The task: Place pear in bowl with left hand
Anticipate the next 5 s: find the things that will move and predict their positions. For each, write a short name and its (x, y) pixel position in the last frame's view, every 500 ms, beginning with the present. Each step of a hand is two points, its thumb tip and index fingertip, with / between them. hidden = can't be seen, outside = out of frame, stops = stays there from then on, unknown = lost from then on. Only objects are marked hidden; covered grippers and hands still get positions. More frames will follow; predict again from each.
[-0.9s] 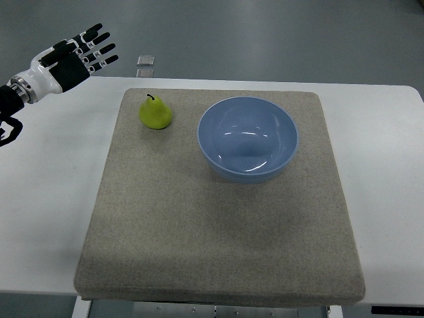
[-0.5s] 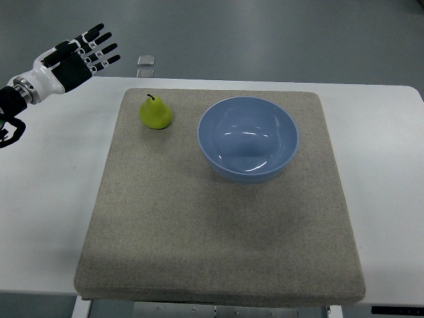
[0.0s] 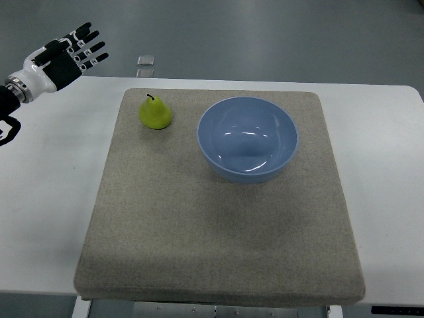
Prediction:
green pear: (156, 113) (156, 113) (156, 113) (156, 113) (156, 113) (156, 113) (156, 113) (155, 114) (155, 114) (153, 100) (174, 87)
black and white robot hand: (68, 44)/(90, 24) (105, 66)/(108, 36) (129, 95)/(136, 55) (136, 113)/(152, 69) (143, 125)/(163, 82) (149, 130)/(169, 88) (148, 133)/(168, 91) (150, 134)/(168, 98) (154, 131)/(168, 103) (152, 116)/(166, 89) (170, 107)/(191, 76)

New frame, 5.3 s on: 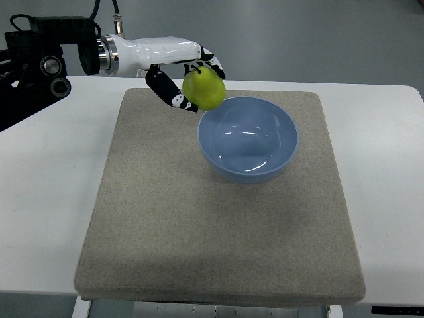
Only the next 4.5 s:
green pear: (204, 89) (247, 117) (248, 125) (242, 140) (245, 151) (240, 144) (236, 143) stops
black and white robot hand: (197, 110)/(225, 77) (235, 135)/(268, 109) (237, 142)/(268, 118) (230, 151)/(264, 121) (226, 128)/(260, 73) (206, 68)/(214, 6) (158, 38)/(149, 0) (127, 16)/(116, 0) (125, 24)/(116, 2) (129, 38)/(120, 17)

